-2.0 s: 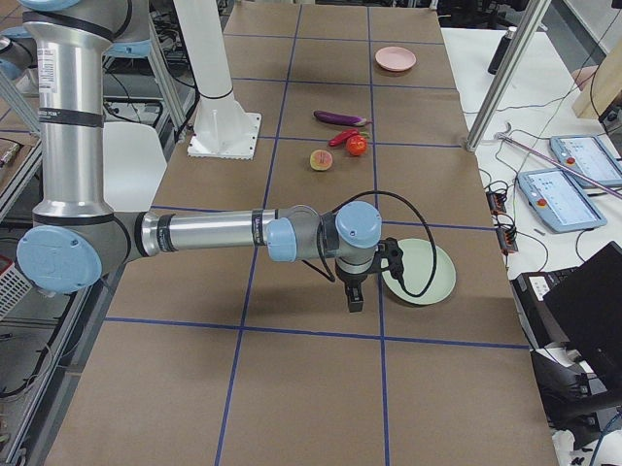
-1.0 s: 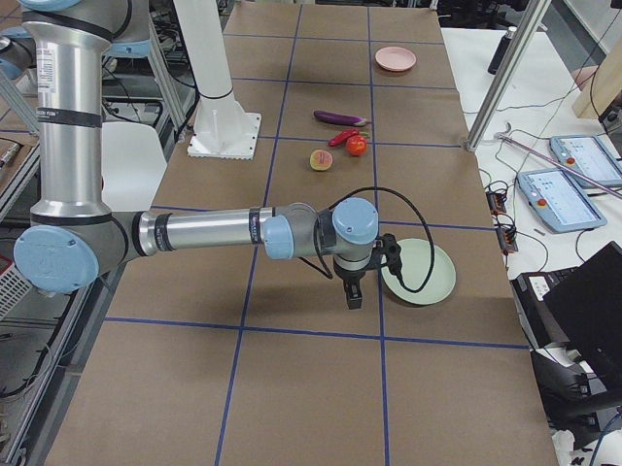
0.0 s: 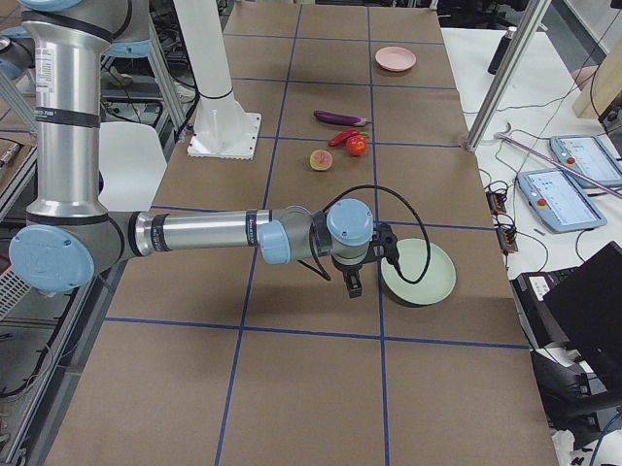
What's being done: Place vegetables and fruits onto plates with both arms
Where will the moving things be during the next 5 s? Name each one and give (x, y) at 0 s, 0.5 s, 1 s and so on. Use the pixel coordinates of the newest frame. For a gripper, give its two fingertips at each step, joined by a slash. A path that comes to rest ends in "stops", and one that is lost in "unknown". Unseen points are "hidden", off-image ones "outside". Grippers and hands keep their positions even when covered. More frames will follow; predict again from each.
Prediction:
yellow-pink peach: (321, 160) (321, 160) (321, 160) (321, 160) (321, 160) (321, 160) (321, 160) (322, 160) (323, 159) (325, 158) (351, 160)
robot's left gripper: outside outside/(346, 1) outside/(346, 2) outside/(346, 4) outside/(346, 5) outside/(345, 6) outside/(345, 6) outside/(345, 6) outside/(346, 6) (346, 8)/(347, 15) (348, 24)/(349, 31)
robot's right gripper: (344, 254)/(352, 287) (345, 243)/(352, 274) (349, 210)/(353, 239) (355, 168)/(354, 193) (341, 142)/(336, 163) (330, 143)/(323, 162) (326, 147)/(320, 165) (324, 148)/(316, 165) (326, 148)/(318, 165) (327, 149)/(321, 165) (350, 148)/(343, 163)

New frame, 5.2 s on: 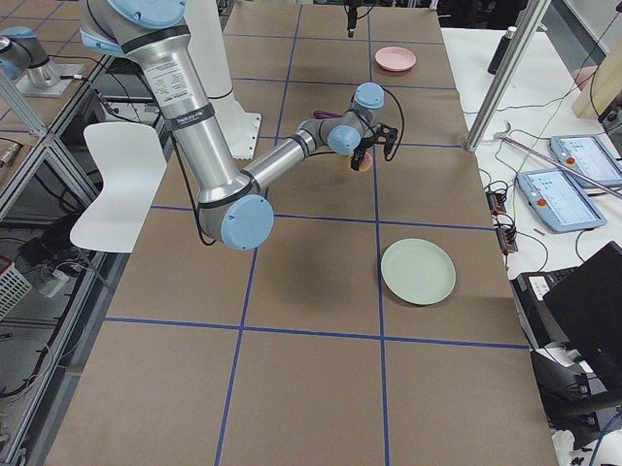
yellow-pink peach: (362, 161) (389, 205) (408, 240) (409, 260) (410, 279) stops
purple eggplant: (340, 118) (340, 118) (340, 118) (340, 118) (340, 118) (340, 118) (340, 118) (347, 102) (358, 83) (382, 61) (398, 45)
robot's left gripper: (349, 31)/(350, 37) (349, 55)/(348, 63) (349, 88)/(346, 98) (345, 107)/(341, 118) (347, 110)/(343, 123) (346, 111)/(342, 124) (342, 117)/(340, 126) (349, 107)/(348, 112) (365, 70)/(366, 75) (392, 50)/(395, 54) (399, 44)/(401, 48)
robot's right gripper: (363, 153)/(357, 169) (396, 191)/(393, 209) (412, 238)/(413, 257) (412, 265)/(414, 285) (409, 270)/(410, 290) (407, 266)/(409, 290) (415, 246)/(418, 271) (411, 218)/(413, 243) (384, 182)/(384, 204) (359, 157)/(357, 178) (347, 150)/(345, 170)

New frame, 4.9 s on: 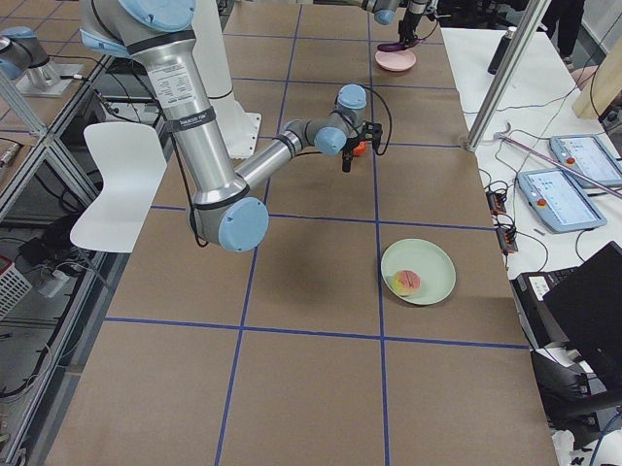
red tomato: (357, 146) (357, 146) (357, 146) (357, 146) (357, 146) (357, 146) (359, 146) (369, 147) (378, 147) (403, 174) (437, 216)
robot's left gripper: (399, 45)/(402, 50) (396, 44)/(399, 49) (397, 43)/(402, 51) (400, 38)/(407, 49) (401, 36)/(408, 47) (401, 36)/(408, 47) (400, 36)/(407, 47) (397, 40)/(405, 51) (380, 63)/(389, 73) (362, 89)/(370, 100) (353, 111)/(361, 125)
robot's right gripper: (349, 150)/(347, 170) (344, 150)/(342, 170) (343, 147)/(340, 166) (352, 137)/(345, 156) (357, 134)/(349, 153) (360, 132)/(351, 151) (362, 132)/(353, 150) (362, 133)/(354, 149) (374, 134)/(366, 149) (409, 159)/(402, 175) (445, 203)/(441, 221)

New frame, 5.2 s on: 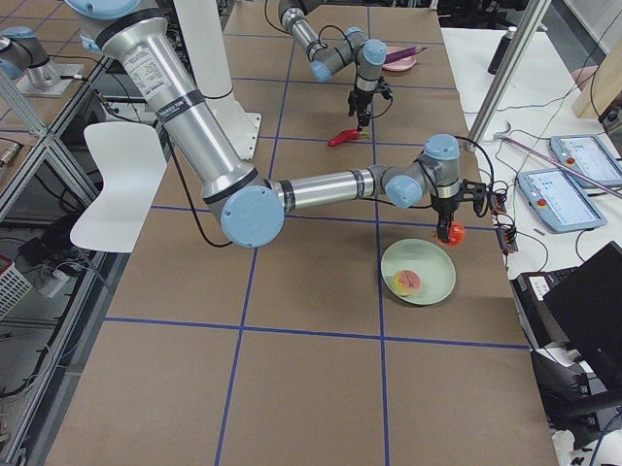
red tomato: (451, 233) (437, 260) (432, 264) (427, 268) stops
red chili pepper: (344, 137) (344, 137) (343, 136) (342, 136) (355, 123) (376, 103) (399, 73) (399, 68) (399, 64) stops
robot's left gripper: (351, 116)/(359, 130) (347, 122)/(354, 136) (344, 124)/(350, 139) (342, 131)/(346, 140) (346, 130)/(349, 135) (374, 102)/(377, 107) (399, 67)/(403, 71) (407, 49)/(411, 53) (403, 50)/(406, 54) (397, 57)/(401, 62) (398, 51)/(407, 62)
robot's right gripper: (449, 221)/(445, 239) (436, 249)/(432, 267) (426, 256)/(422, 274) (426, 253)/(422, 274) (430, 236)/(427, 260) (420, 219)/(418, 243) (393, 207)/(392, 231) (374, 200)/(373, 223) (368, 196)/(367, 219) (367, 195)/(366, 219) (367, 188)/(367, 212)

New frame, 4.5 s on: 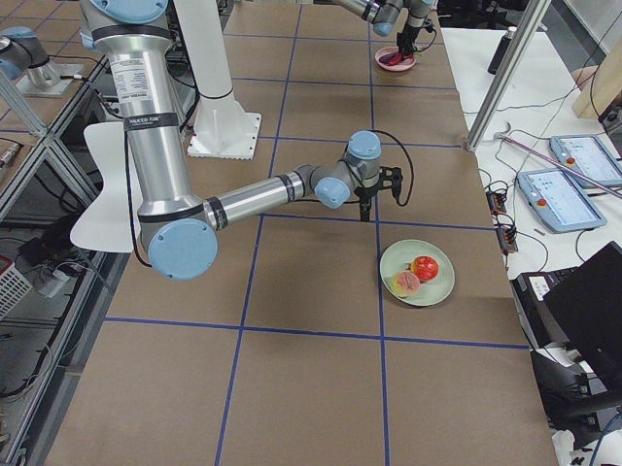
robot's left gripper: (397, 57)/(401, 62) (398, 51)/(407, 61) (385, 37)/(393, 46) (367, 25)/(371, 33) (359, 11)/(359, 20) (350, 1)/(350, 10) outside/(347, 3) outside/(344, 0) outside/(343, 0) stops
robot's right gripper: (367, 195)/(366, 219) (367, 187)/(367, 211) (365, 189)/(364, 213) (364, 207)/(363, 233) (357, 237)/(359, 265) (348, 261)/(353, 292) (333, 277)/(338, 309) (328, 279)/(332, 312) (326, 282)/(329, 315) stops

